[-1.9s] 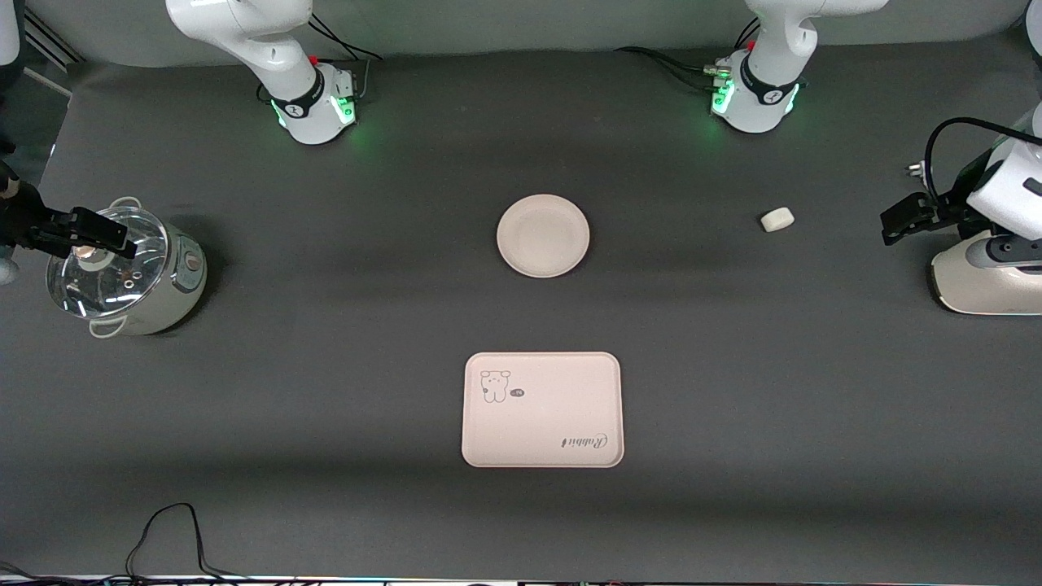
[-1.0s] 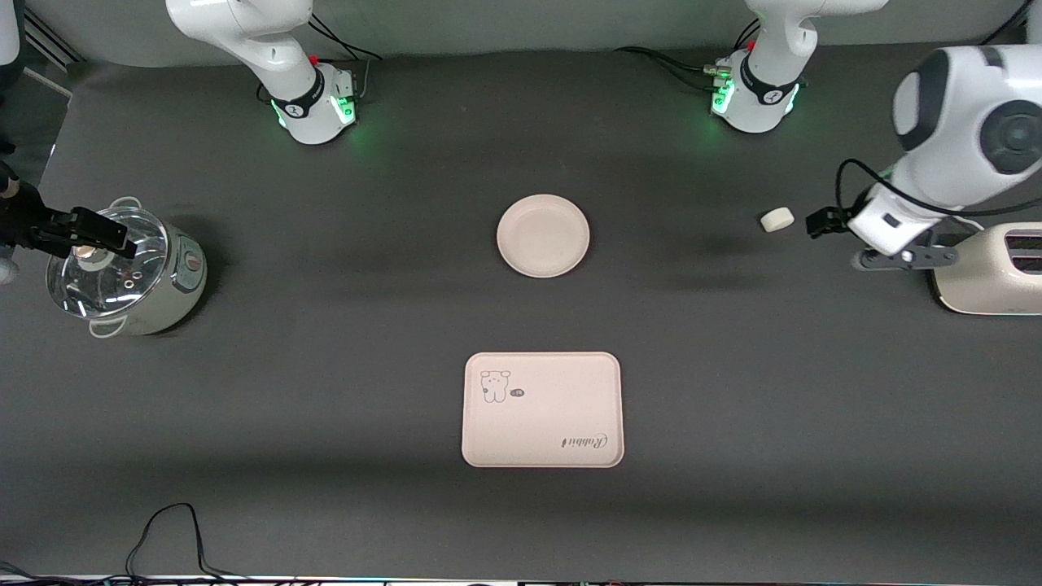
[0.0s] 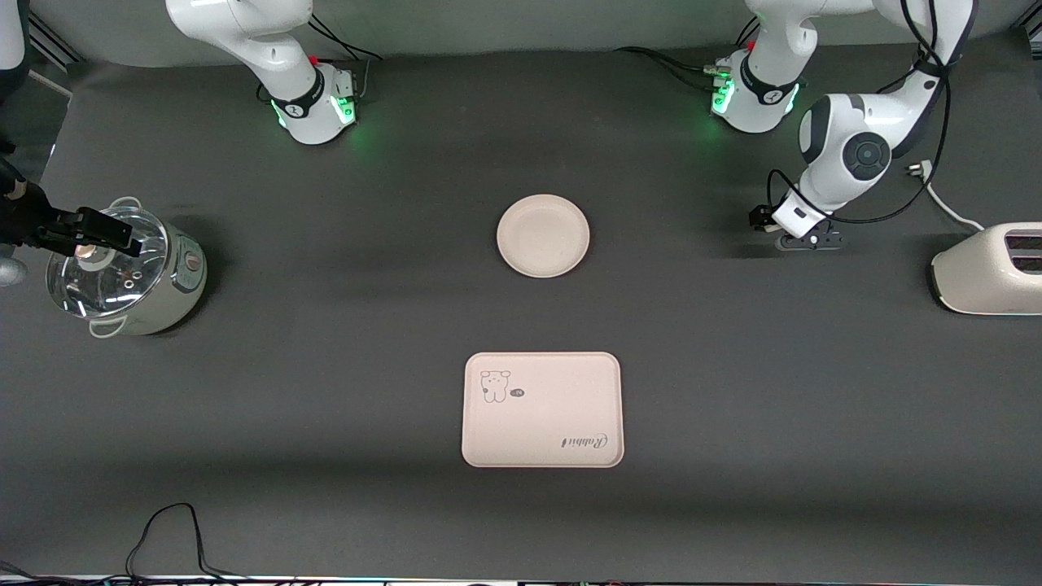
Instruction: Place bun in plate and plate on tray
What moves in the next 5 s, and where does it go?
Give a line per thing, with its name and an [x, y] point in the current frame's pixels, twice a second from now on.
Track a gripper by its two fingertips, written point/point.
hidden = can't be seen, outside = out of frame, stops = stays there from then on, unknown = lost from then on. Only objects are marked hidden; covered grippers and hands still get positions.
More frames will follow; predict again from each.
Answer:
small white bun: [777, 218] [777, 218] hidden hidden hidden hidden [529, 247] stops
robot's left gripper: [757, 225]/[795, 224] [771, 225]/[782, 225] [726, 227]/[731, 226] [573, 222]/[577, 221] [539, 243]/[543, 241] [526, 252]/[557, 238] [538, 261]/[577, 244] [627, 294]/[679, 279] [820, 253]/[889, 249] [826, 233]/[895, 229] [821, 233]/[889, 229]
robot's right gripper: [76, 250]/[136, 251] [76, 250]/[136, 251] [76, 250]/[135, 251] [75, 250]/[135, 251] [75, 249]/[135, 250] [76, 250]/[136, 250] [82, 250]/[141, 250] [128, 246]/[188, 247] [362, 189]/[421, 194] [446, 150]/[504, 151] [458, 218]/[506, 216]

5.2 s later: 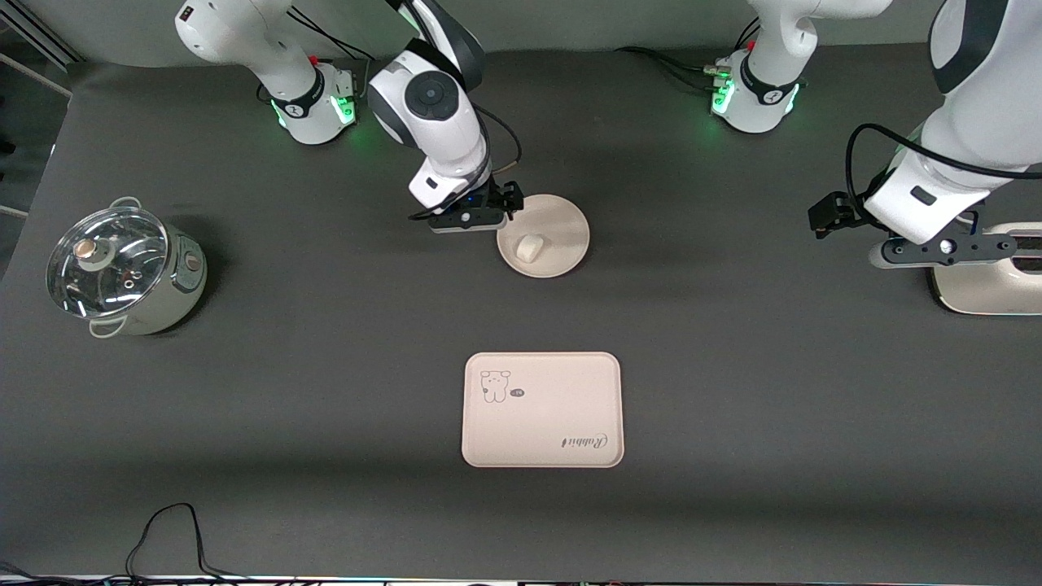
small white bun: [529, 247] [529, 247] [529, 247] [529, 247] [528, 247] [530, 250] [538, 249] [542, 252] [533, 305] [522, 397] [529, 422]
round cream plate: [542, 236] [542, 236] [542, 236] [542, 236] [541, 236] [543, 238] [551, 236] [556, 238] [548, 290] [538, 381] [543, 407]
robot's left gripper: [821, 232]/[890, 228] [826, 221]/[895, 221] [819, 209]/[886, 210] [815, 208]/[882, 210] [811, 208]/[877, 210] [810, 208]/[876, 211] stops
robot's right gripper: [465, 220]/[510, 217] [467, 227]/[509, 223] [467, 234]/[506, 233] [477, 238]/[514, 236] [489, 240]/[504, 239] [498, 241]/[501, 240] [500, 247]/[502, 247] [513, 230]/[515, 230] [498, 300]/[500, 299] [476, 397]/[479, 396] [499, 407]/[501, 407]

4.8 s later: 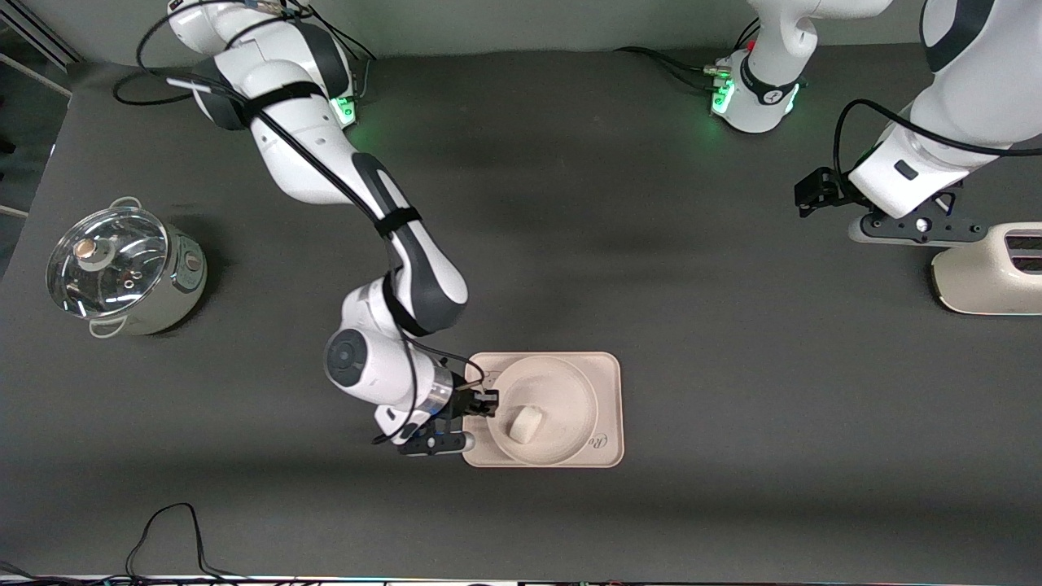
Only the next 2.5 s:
robot's left gripper: [805, 211]/[870, 214] [804, 211]/[869, 214] [805, 212]/[870, 215] [824, 225]/[889, 223] [844, 235]/[910, 227] [846, 235]/[913, 227]
robot's right gripper: [490, 412]/[492, 412] [498, 406]/[500, 406] [488, 408]/[516, 407] [408, 361]/[454, 359] [179, 234]/[236, 232] [78, 241]/[141, 240]

